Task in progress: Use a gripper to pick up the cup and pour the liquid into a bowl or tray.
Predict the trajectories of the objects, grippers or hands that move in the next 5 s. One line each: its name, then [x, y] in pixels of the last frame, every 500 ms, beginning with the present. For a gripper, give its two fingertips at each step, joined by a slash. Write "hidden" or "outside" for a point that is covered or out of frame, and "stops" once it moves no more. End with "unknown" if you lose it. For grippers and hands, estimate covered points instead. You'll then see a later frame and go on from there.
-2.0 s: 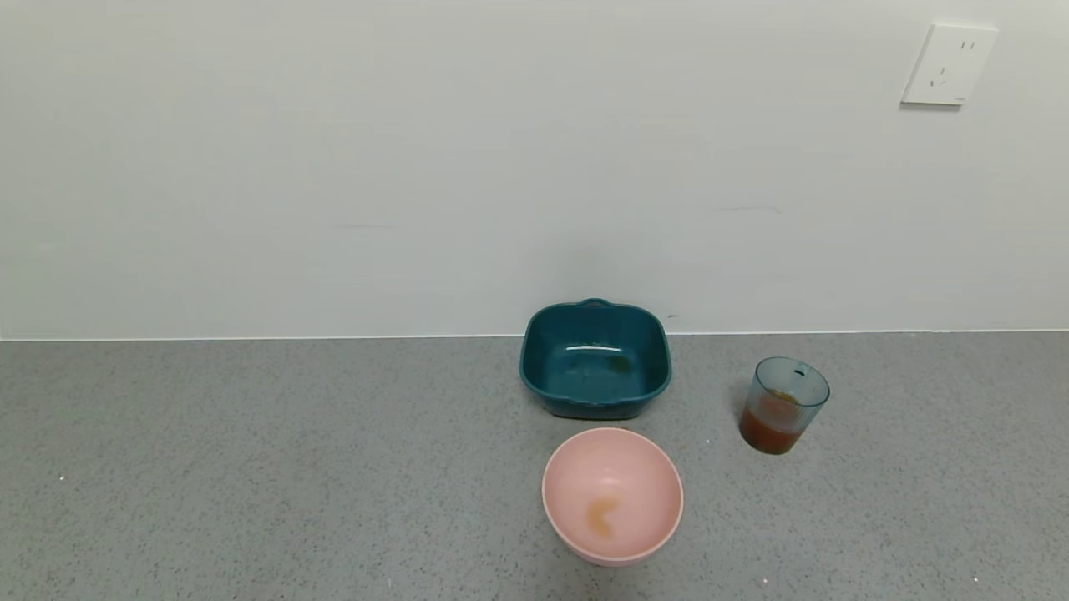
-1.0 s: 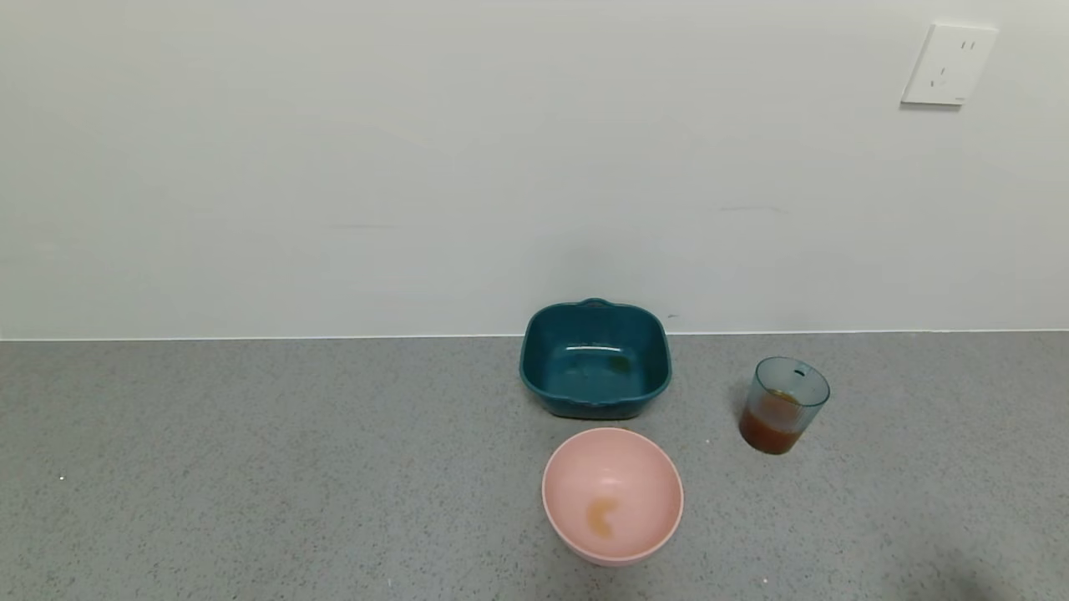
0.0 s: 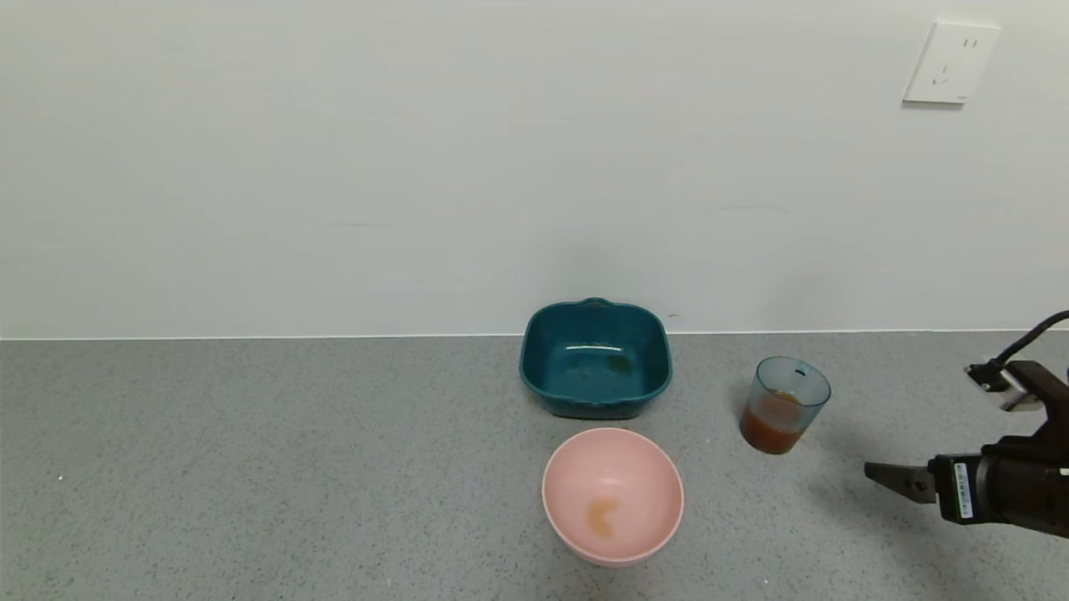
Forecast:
translucent blue cup: [783, 406] [783, 406] [783, 402] [780, 396] [780, 396] [778, 394] [777, 394] [778, 393] [780, 392] [787, 386] [800, 346]
robot's right gripper: [877, 473]/[960, 471] [827, 450]/[899, 448] [792, 433]/[856, 429] [768, 415]/[826, 410] [755, 403]/[810, 397] [744, 395]/[798, 388] [742, 402]/[796, 395] [742, 404]/[796, 397] [751, 402]/[793, 397] [758, 397]/[801, 391] [768, 359]/[814, 353]

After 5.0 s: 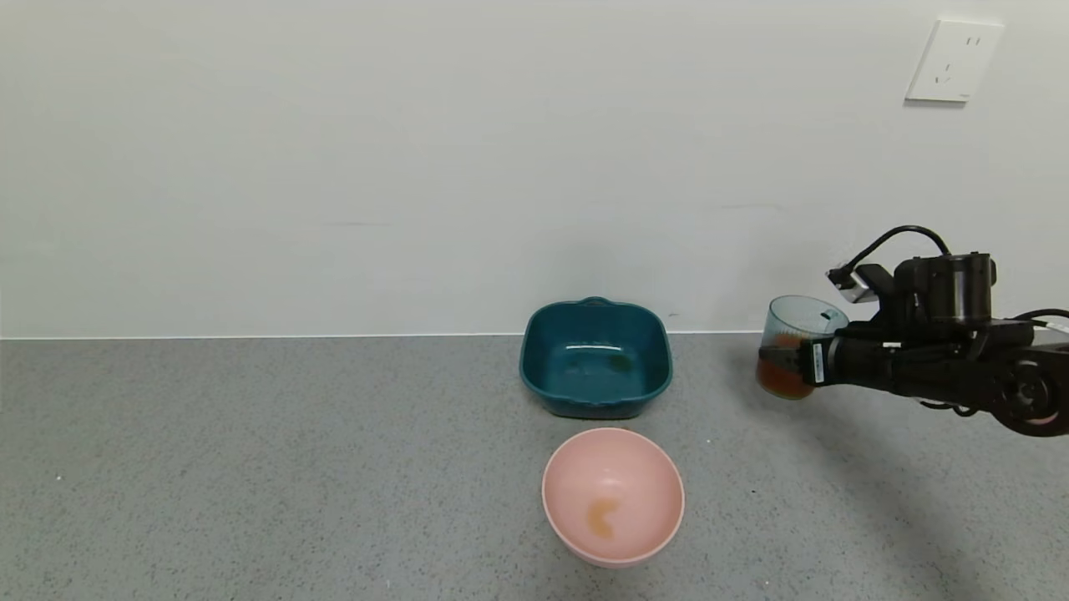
translucent blue cup: [800, 346] [802, 299] [771, 277] [739, 258] [713, 255] [693, 266] [674, 277] [676, 272] [681, 263] [686, 243] [689, 224]
robot's right gripper: [768, 359]/[814, 353] [768, 309]/[818, 303] [753, 275]/[806, 266] [715, 262]/[768, 248] [681, 277]/[732, 253] [670, 296]/[714, 264] [657, 303]/[698, 266] [670, 297]/[704, 254] [680, 291]/[709, 243] [686, 269]/[710, 217] [690, 246]/[706, 192]

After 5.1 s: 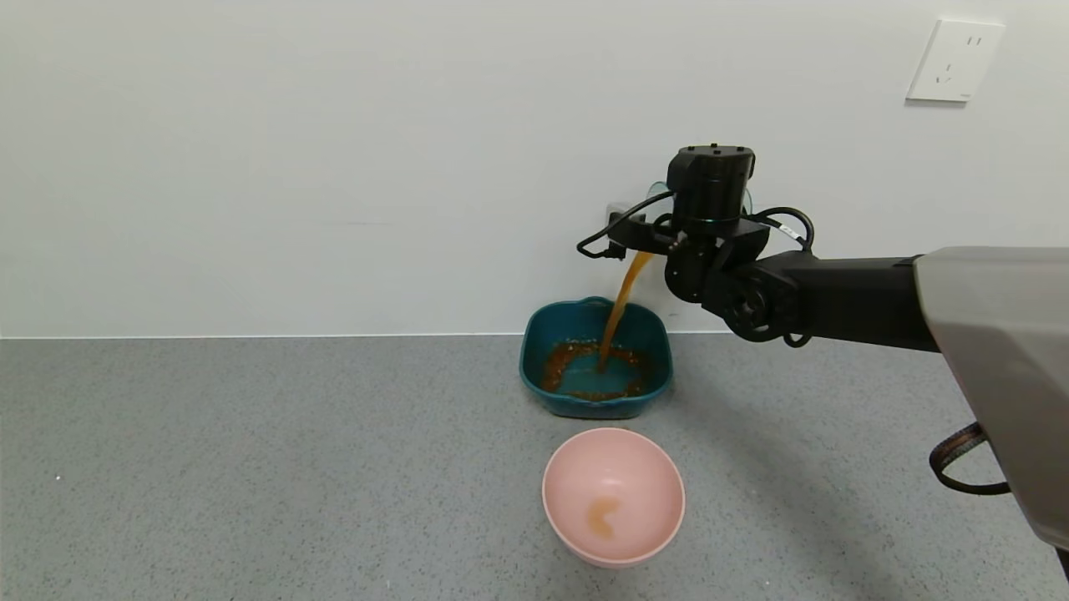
translucent blue cup: [690, 219] [690, 206] [691, 198] [692, 191] [696, 186] [711, 195] [744, 228] [776, 270] [813, 296] [836, 352] [825, 397]
robot's right gripper: [691, 242]/[705, 188] [697, 228]/[702, 173] [698, 224]/[699, 169] [696, 223]/[698, 168] [695, 216]/[711, 159] [692, 209]/[730, 161] [724, 232]/[780, 197] [739, 289]/[799, 268] [776, 311]/[834, 297] [797, 364]/[851, 356] [790, 406]/[843, 402]

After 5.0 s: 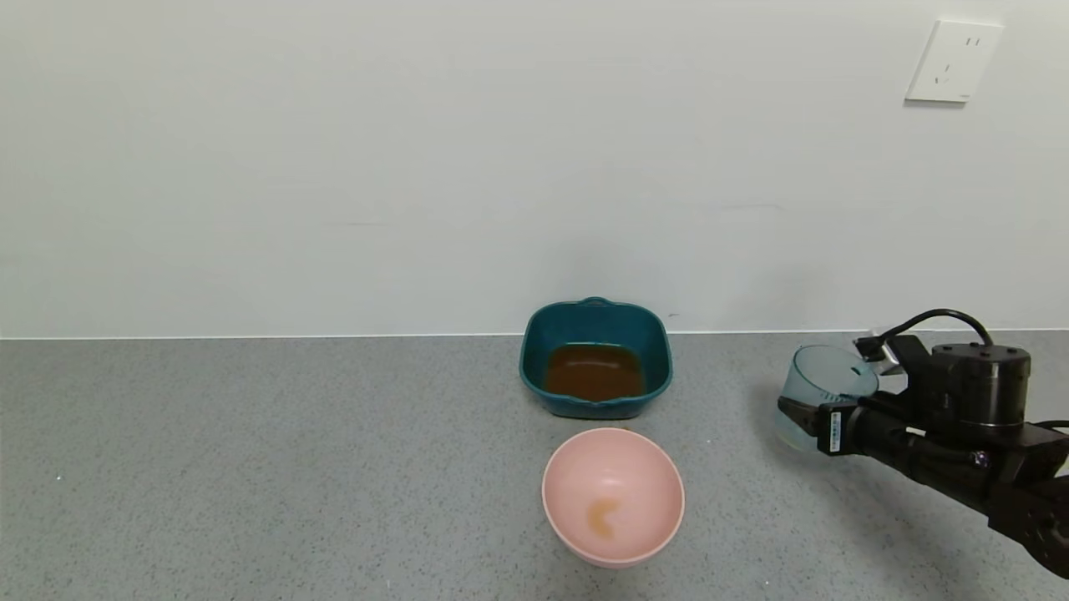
translucent blue cup: [825, 397] [812, 418] [807, 424] stops
robot's right gripper: [790, 406]/[843, 402] [777, 423]/[828, 418] [773, 435]/[824, 429] [774, 438]/[824, 431] [770, 437]/[830, 429] [773, 435]/[837, 427] [786, 444]/[854, 435] [826, 466]/[904, 455] [919, 510]/[1010, 496] outside outside

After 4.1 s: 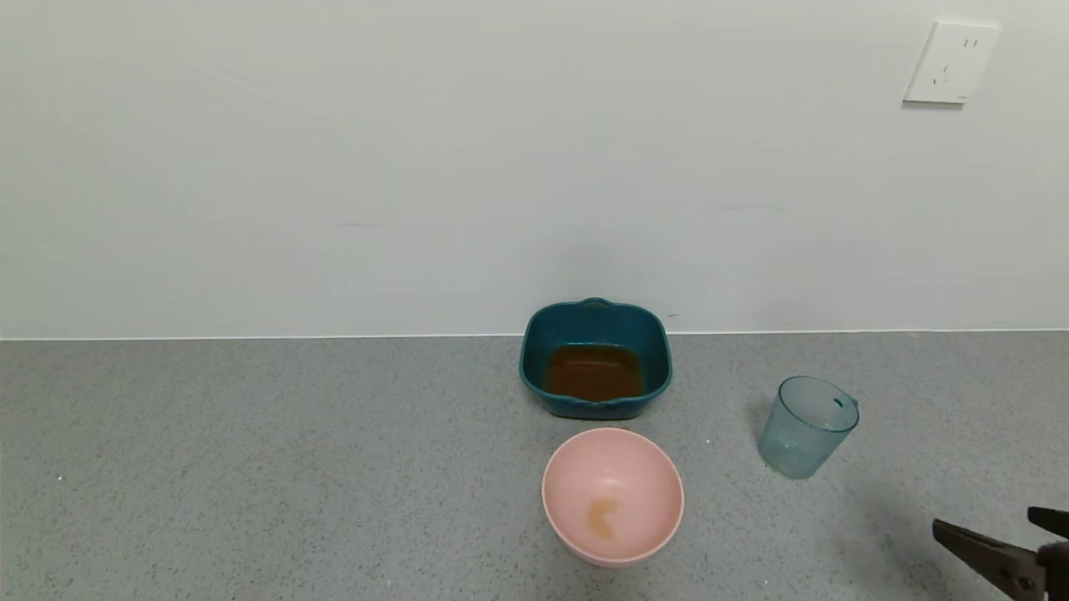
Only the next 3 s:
robot's right gripper: [945, 532]/[1039, 519] outside outside outside outside outside outside

